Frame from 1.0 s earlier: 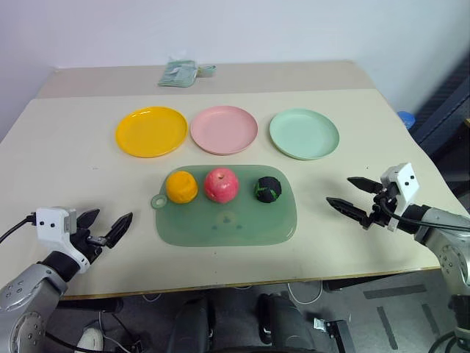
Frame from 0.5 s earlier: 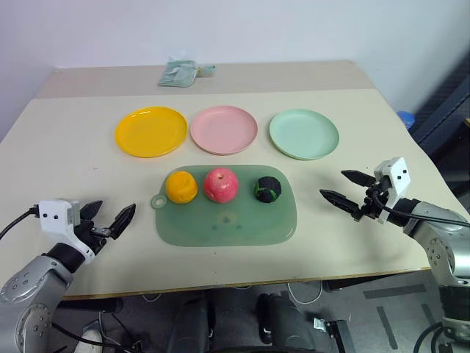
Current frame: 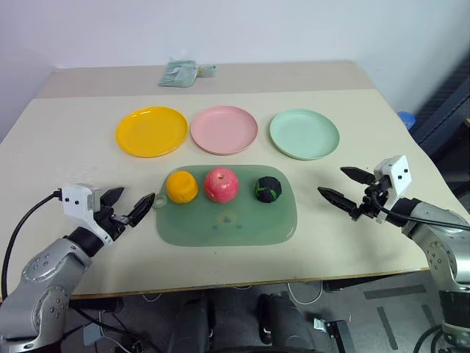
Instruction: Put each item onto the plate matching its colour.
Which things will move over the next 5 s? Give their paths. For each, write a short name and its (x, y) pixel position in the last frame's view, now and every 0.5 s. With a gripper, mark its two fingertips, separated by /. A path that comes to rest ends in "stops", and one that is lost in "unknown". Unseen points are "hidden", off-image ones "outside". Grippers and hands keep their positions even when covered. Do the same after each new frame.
yellow-orange fruit: (181, 187) (181, 187) (181, 187) (181, 187) (180, 185) (173, 173) (154, 132) stops
red apple: (221, 185) (221, 185) (221, 185) (221, 185) (221, 185) (222, 185) (225, 185) (225, 185) (225, 185) (226, 183) (231, 177)
left gripper: (124, 187)/(155, 193) (140, 185)/(167, 195) (159, 185)/(184, 200) (167, 175)/(192, 190) (170, 178)/(192, 192) (164, 167)/(187, 179) (146, 128)/(168, 135) (135, 117)/(161, 117) (193, 147)/(212, 166) (217, 168)/(231, 193) (222, 165)/(235, 185)
right gripper: (340, 168)/(317, 188) (315, 171)/(294, 191) (285, 179)/(266, 203) (278, 179)/(258, 205) (266, 191)/(250, 222) (262, 191)/(247, 223) (259, 184)/(241, 215) (263, 183)/(244, 212) (264, 184)/(246, 214) (269, 189)/(250, 218) (269, 188)/(251, 216)

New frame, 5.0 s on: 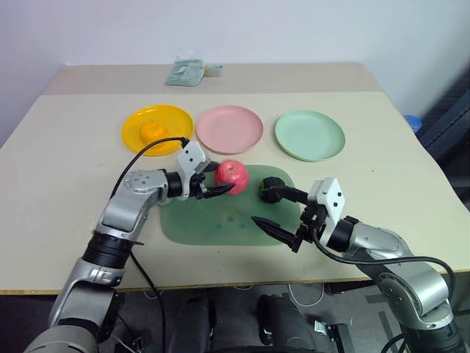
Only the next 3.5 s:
red apple: (231, 177) (217, 129) (222, 129) (221, 129) (221, 129) (219, 129) stops
dark green vegetable: (271, 190) (271, 190) (271, 190) (271, 190) (273, 186) (285, 168) (296, 150) (299, 143)
left gripper: (222, 165)/(235, 185) (207, 125)/(227, 130) (209, 127)/(233, 133) (201, 164)/(221, 189) (208, 191)/(224, 221) (211, 192)/(227, 220) (213, 192)/(231, 219) (209, 190)/(229, 217)
right gripper: (269, 188)/(251, 216) (264, 179)/(243, 207) (268, 176)/(247, 203) (282, 169)/(259, 193) (284, 169)/(262, 189) (292, 152)/(275, 166) (301, 135)/(287, 142) (311, 123)/(291, 124)

